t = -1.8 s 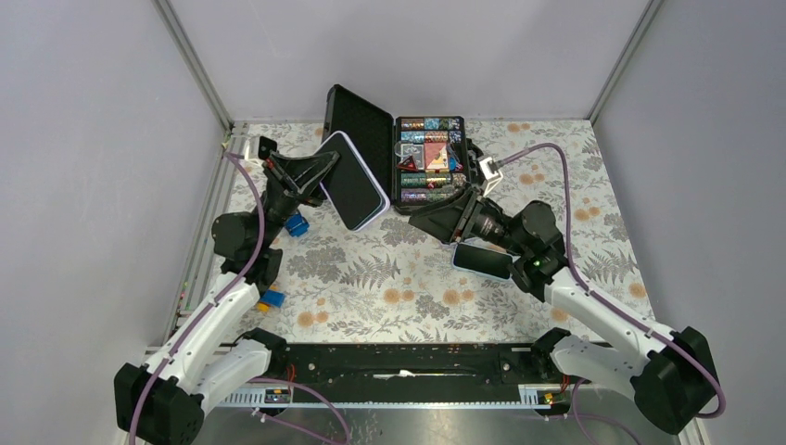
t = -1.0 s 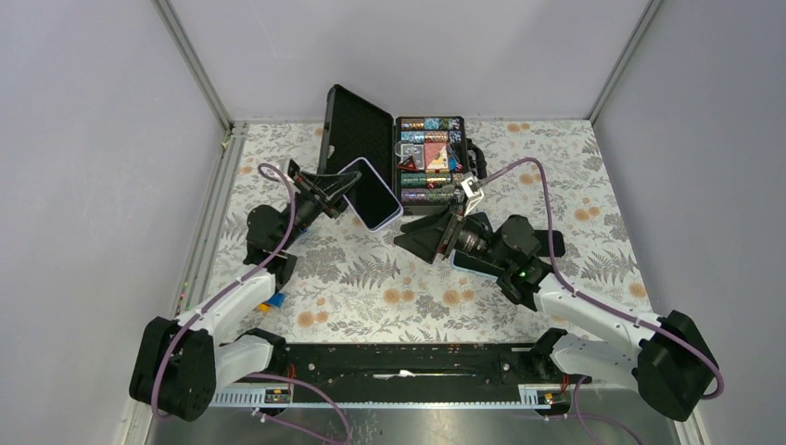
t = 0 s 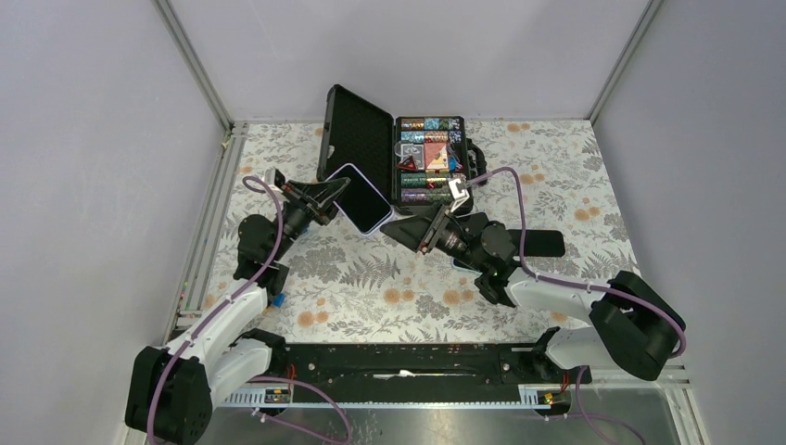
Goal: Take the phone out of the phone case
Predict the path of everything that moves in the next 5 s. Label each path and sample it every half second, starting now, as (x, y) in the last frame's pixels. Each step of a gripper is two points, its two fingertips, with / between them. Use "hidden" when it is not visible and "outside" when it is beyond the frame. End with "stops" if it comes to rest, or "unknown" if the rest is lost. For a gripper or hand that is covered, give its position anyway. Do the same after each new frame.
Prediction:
black-screened phone with teal back: (360, 198) (356, 190) (356, 194) (354, 193) (350, 194) (352, 198) (365, 226) (373, 237) stops
lavender phone case: (360, 199) (356, 192) (356, 195) (354, 195) (350, 195) (352, 200) (366, 227) (375, 238) stops
robot's left gripper: (352, 181)/(350, 179) (344, 175)/(343, 173) (344, 178)/(342, 176) (343, 178)/(341, 176) (338, 175)/(336, 173) (344, 182)/(339, 170) (325, 220)/(345, 204) (337, 214)/(365, 214) (365, 237)/(385, 248) (366, 239)/(373, 242) (364, 233)/(377, 238)
robot's right gripper: (381, 225)/(383, 223) (378, 214)/(375, 222) (382, 215)/(381, 215) (382, 210)/(381, 208) (373, 206)/(373, 205) (366, 206)/(366, 206) (379, 225)/(380, 227) (384, 234)/(386, 236) stops

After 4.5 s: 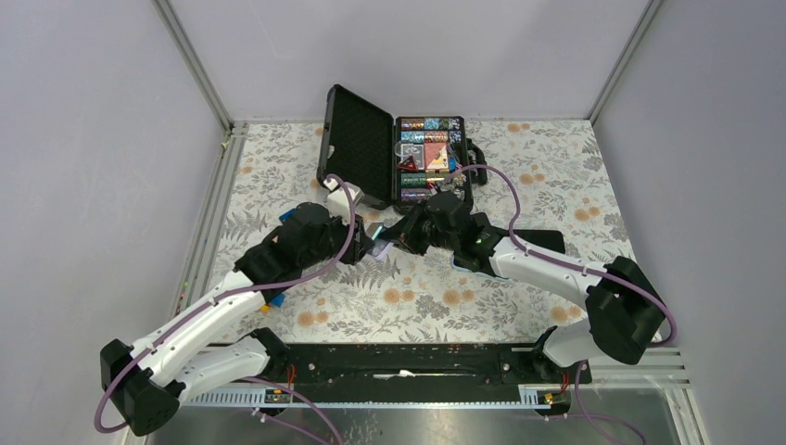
black-screened phone with teal back: (376, 238) (376, 237) (369, 245) (334, 221) hidden hidden (356, 243) hidden hidden (338, 257) (338, 257)
lavender phone case: (378, 241) (378, 241) (377, 251) (367, 241) (348, 234) (355, 231) (355, 231) (355, 231) (355, 231) (355, 231) hidden
robot's left gripper: (366, 238)/(373, 241) (365, 232)/(377, 237) (358, 230)/(360, 231) (310, 201)/(312, 200) (297, 204)/(299, 203) (313, 209)/(315, 209) (332, 228)/(333, 229) (341, 237)/(342, 239) (342, 241)/(344, 244) (351, 252)/(355, 259) (353, 253)/(361, 269)
robot's right gripper: (381, 236)/(383, 238) (381, 236)/(383, 238) (388, 249)/(390, 251) (388, 248)/(390, 249) (357, 232)/(359, 233) (366, 214)/(383, 230) (401, 207)/(415, 225) (420, 216)/(428, 234) (441, 224)/(447, 242) (464, 220)/(472, 237) (464, 230)/(476, 249)

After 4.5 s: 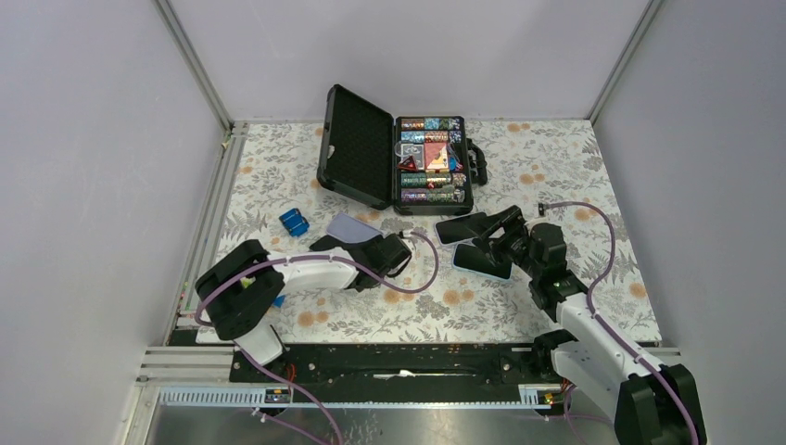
phone in light blue case: (483, 261) (483, 261) (483, 261) (483, 261) (483, 261) (484, 270) (490, 289) stops
robot's left gripper: (351, 253)/(356, 261) (354, 253)/(364, 270) (364, 234)/(389, 262) (361, 212)/(396, 231) (360, 212)/(394, 230) (361, 213)/(396, 233) (369, 218)/(402, 237) (439, 223)/(451, 259) (467, 260)/(468, 297) (475, 274)/(475, 309) (472, 273)/(472, 305)
robot's right gripper: (465, 221)/(474, 238) (464, 230)/(476, 249) (471, 229)/(494, 245) (472, 236)/(503, 242) (462, 239)/(491, 240) (461, 252)/(490, 257) (475, 264)/(506, 273) (498, 259)/(530, 273) (507, 272)/(540, 289) (545, 266)/(576, 287) (556, 270)/(587, 294)

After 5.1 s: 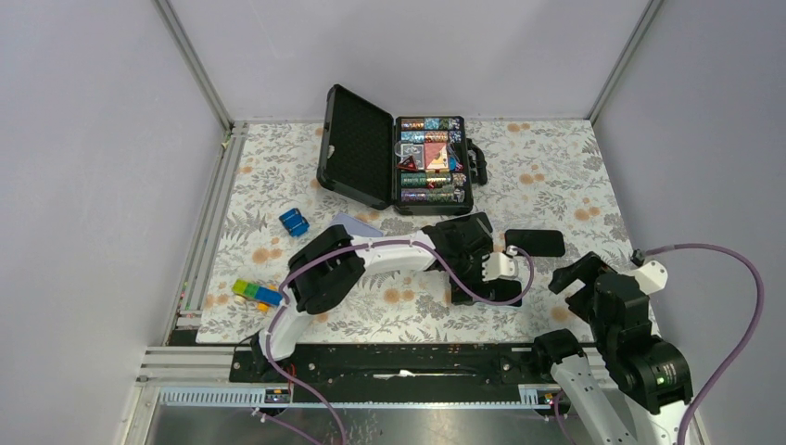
phone in light blue case: (491, 291) (475, 287) (459, 284) (449, 282) (447, 279) (448, 276) (446, 264) (443, 250) (439, 257) (439, 267) (438, 270)
robot's left gripper: (471, 273)/(471, 305) (472, 275)/(473, 298) (441, 271)/(446, 295) (423, 272)/(434, 295) (422, 276)/(438, 295) (427, 276)/(445, 292) (423, 277)/(441, 292) (416, 242)/(442, 266) (402, 214)/(424, 237) (430, 249)/(435, 264) (436, 254)/(438, 260)
robot's right gripper: (557, 270)/(588, 293) (559, 269)/(591, 293) (542, 265)/(574, 287) (476, 279)/(499, 294) (466, 272)/(477, 290) (465, 267)/(470, 280) (461, 262)/(461, 264) (457, 229)/(458, 230) (449, 243)/(449, 242) (447, 250)/(447, 248) (446, 252)/(446, 251)

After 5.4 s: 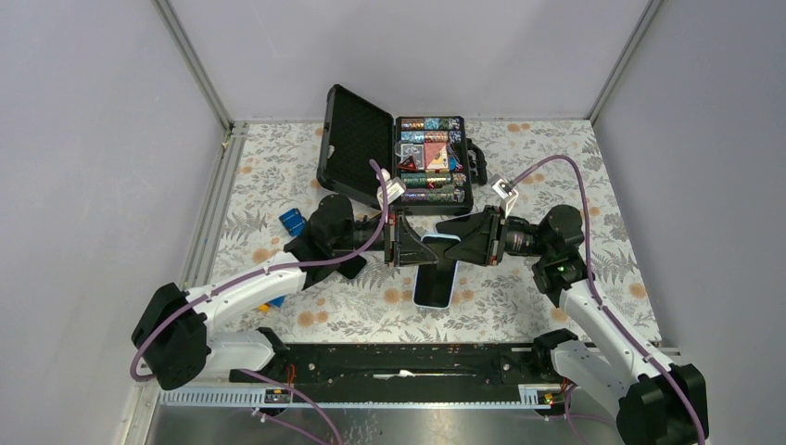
phone in light blue case: (436, 270) (408, 224) (387, 194) (382, 195) (377, 195) (372, 194) (365, 191) (364, 189) (362, 196) stops
robot's left gripper: (439, 256)/(440, 258) (401, 199)/(402, 200) (376, 179)/(377, 179) (374, 183)/(374, 183) (370, 184)/(369, 184) (363, 180)/(361, 179) (355, 173)/(353, 173) (354, 171)/(352, 170) (352, 176)/(350, 175) stops
robot's right gripper: (444, 253)/(443, 249) (435, 253)/(438, 238) (420, 234)/(421, 230) (418, 218)/(417, 216) (414, 216)/(414, 216) (408, 214)/(408, 214) (399, 210)/(399, 210) (398, 212)/(396, 212) (407, 226)/(396, 220) (383, 272)/(382, 247) (358, 262)/(365, 237)

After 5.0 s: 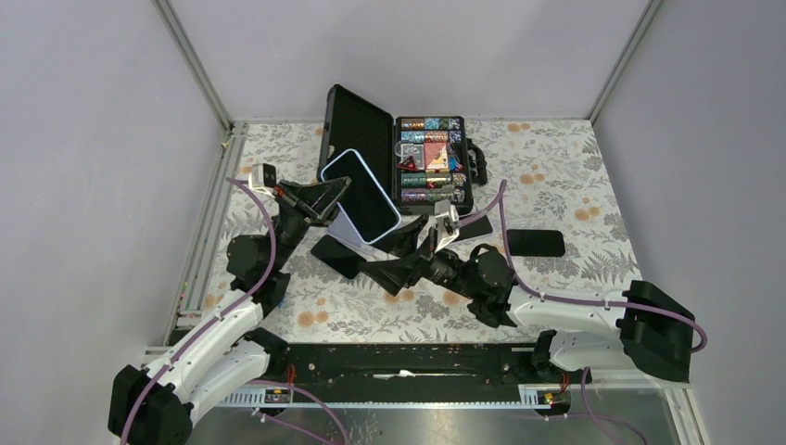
robot's right gripper: (358, 263)/(365, 238) (364, 238)/(369, 226) (367, 236)/(369, 231) (366, 239)/(369, 234) (364, 241)/(370, 231) (383, 250)/(393, 239) (390, 261)/(399, 234) (396, 231)/(405, 220) (394, 231)/(403, 221) (394, 230)/(400, 219) (392, 223)/(399, 215)

